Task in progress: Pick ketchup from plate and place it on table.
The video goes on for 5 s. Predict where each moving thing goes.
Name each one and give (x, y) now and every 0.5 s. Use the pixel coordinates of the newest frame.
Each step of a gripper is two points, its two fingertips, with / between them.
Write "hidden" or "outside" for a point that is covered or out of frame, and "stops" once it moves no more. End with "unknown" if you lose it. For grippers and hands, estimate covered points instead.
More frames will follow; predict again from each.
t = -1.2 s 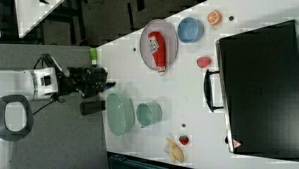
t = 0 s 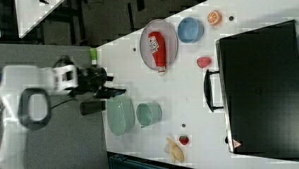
red ketchup bottle: (157, 51) (157, 51) (157, 51) (157, 51) (157, 51) (157, 50) (156, 50) (144, 53) (130, 56) (117, 58) (140, 79)
black robot gripper: (126, 91)/(114, 78) (139, 80)/(131, 75) (152, 70)/(146, 68) (161, 60)/(156, 58) (163, 58)/(158, 56) (164, 56)/(160, 55) (165, 55)/(162, 53) (154, 59)/(150, 58) (141, 63)/(138, 64) (129, 67)/(125, 69) (149, 88)/(145, 90)

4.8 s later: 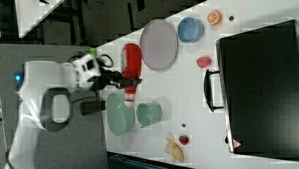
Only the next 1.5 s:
red ketchup bottle: (131, 71) (153, 90) (167, 95) (181, 100)
black robot gripper: (141, 80)/(136, 83) (161, 99)/(156, 101) (171, 104)/(166, 106) (180, 110)/(175, 111)

